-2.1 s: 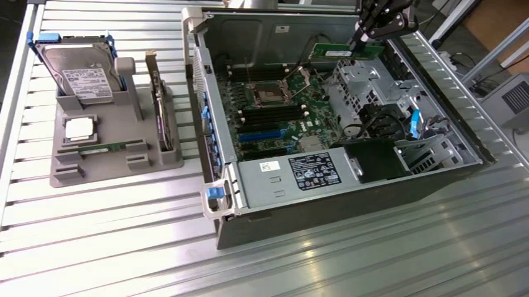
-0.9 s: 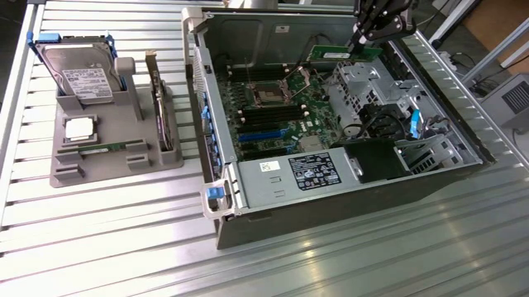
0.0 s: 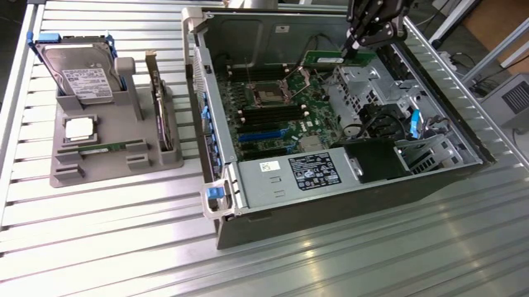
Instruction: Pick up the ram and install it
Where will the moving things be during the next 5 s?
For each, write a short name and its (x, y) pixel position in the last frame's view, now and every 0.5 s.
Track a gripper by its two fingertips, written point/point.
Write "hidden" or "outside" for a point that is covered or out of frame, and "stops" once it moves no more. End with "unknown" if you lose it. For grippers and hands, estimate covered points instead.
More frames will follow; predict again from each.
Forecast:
green RAM stick: (340, 59) (339, 60) (337, 62) (336, 64) (335, 66) (334, 68) (333, 69) (333, 70) (332, 72) (331, 74) (330, 76)
black robot gripper: (347, 59)/(345, 56) (346, 61)/(345, 58) (345, 63)/(344, 59) (344, 64)/(343, 61) (343, 66)/(341, 63) (342, 68)/(340, 65) (341, 70)/(339, 66) (340, 71)/(338, 68) (339, 73)/(337, 70) stops

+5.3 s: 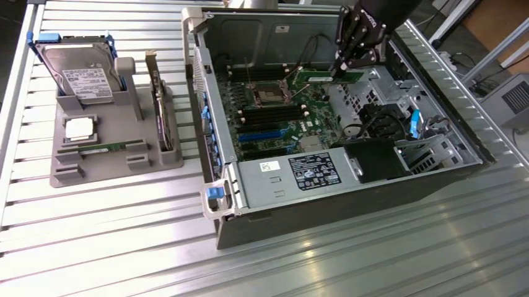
green RAM stick: (329, 78) (328, 79) (327, 81) (326, 82) (325, 84) (324, 86) (323, 87) (322, 89) (321, 90) stops
black robot gripper: (336, 78)/(335, 74) (335, 79)/(334, 76) (334, 81)/(333, 77) (333, 82)/(332, 79) (332, 84)/(331, 81) (332, 86)/(330, 82) (331, 87)/(329, 84) (330, 89)/(328, 86) (329, 90)/(327, 87) stops

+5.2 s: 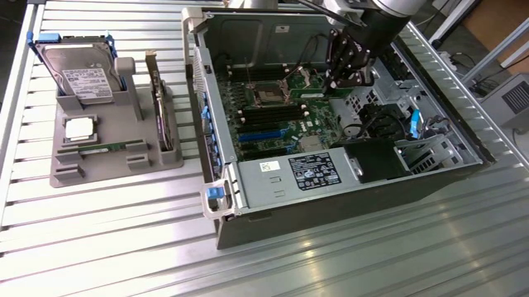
green RAM stick: (320, 93) (319, 95) (318, 96) (317, 97) (317, 99) (316, 100) (315, 101) (314, 103) (313, 104) (312, 105) (308, 104)
black robot gripper: (327, 93)/(326, 90) (326, 94)/(324, 91) (325, 96)/(323, 93) (324, 97)/(322, 94) (323, 99)/(322, 95) (323, 100)/(321, 96) (322, 101)/(321, 98) (322, 102)/(320, 99) (321, 103)/(319, 100) (320, 104)/(318, 101) (315, 104)/(313, 100)

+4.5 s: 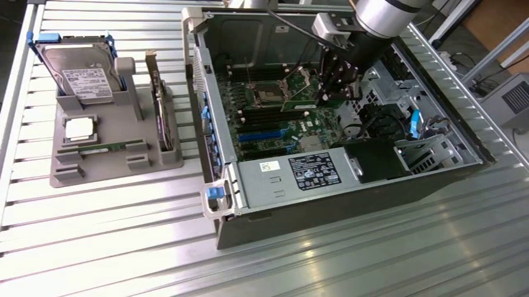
green RAM stick: (312, 105) (308, 104) (303, 103) (298, 103) (294, 102) (290, 103) (287, 103) (284, 104) (281, 105) stops
black robot gripper: (320, 104)/(318, 101) (315, 104)/(313, 100) (310, 103)/(308, 100) (305, 103)/(303, 99) (300, 102)/(299, 99) (297, 103)/(295, 100) (293, 103)/(292, 100) (290, 104)/(289, 100) (287, 105)/(286, 102) stops

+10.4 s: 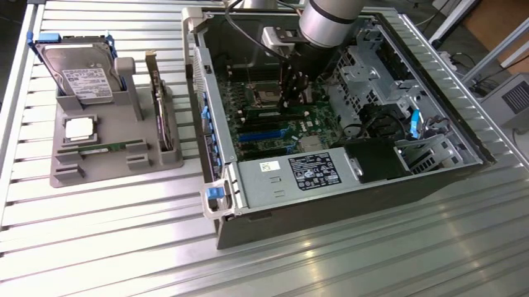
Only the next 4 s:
black robot gripper: (282, 111)/(281, 108) (282, 111)/(281, 108) (282, 112)/(281, 109) (281, 113)/(280, 110) (281, 113)/(280, 109) (281, 113)/(280, 108) (282, 109)/(281, 103) (294, 106)/(292, 99) (305, 104)/(303, 97)

